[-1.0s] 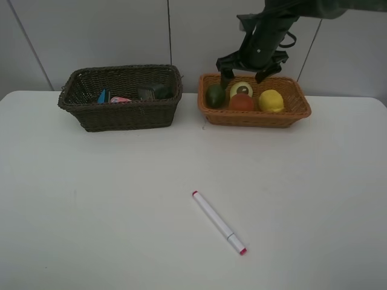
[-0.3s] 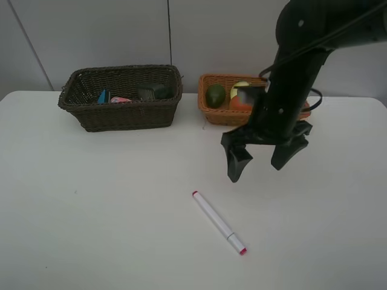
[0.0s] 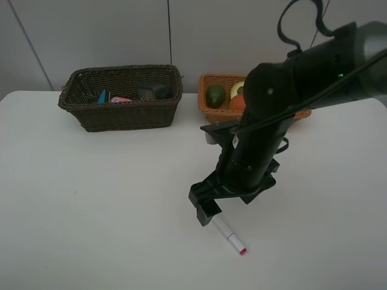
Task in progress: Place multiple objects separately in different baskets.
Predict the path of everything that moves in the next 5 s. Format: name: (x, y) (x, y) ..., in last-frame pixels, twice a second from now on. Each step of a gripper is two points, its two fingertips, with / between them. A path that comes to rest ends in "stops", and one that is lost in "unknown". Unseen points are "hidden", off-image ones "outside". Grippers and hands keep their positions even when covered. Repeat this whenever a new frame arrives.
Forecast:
white marker with pink ends: (219, 222) (219, 222) (221, 222) (223, 194) (175, 59) (143, 52) (127, 89) stops
black robot gripper: (204, 225)/(247, 203) (197, 226)/(238, 209) (215, 221)/(226, 216) (215, 194)/(227, 189) (171, 60)/(180, 58) (141, 46)/(148, 45) (169, 25)/(182, 20) (300, 23)/(341, 25) (336, 27)/(360, 27) outside outside

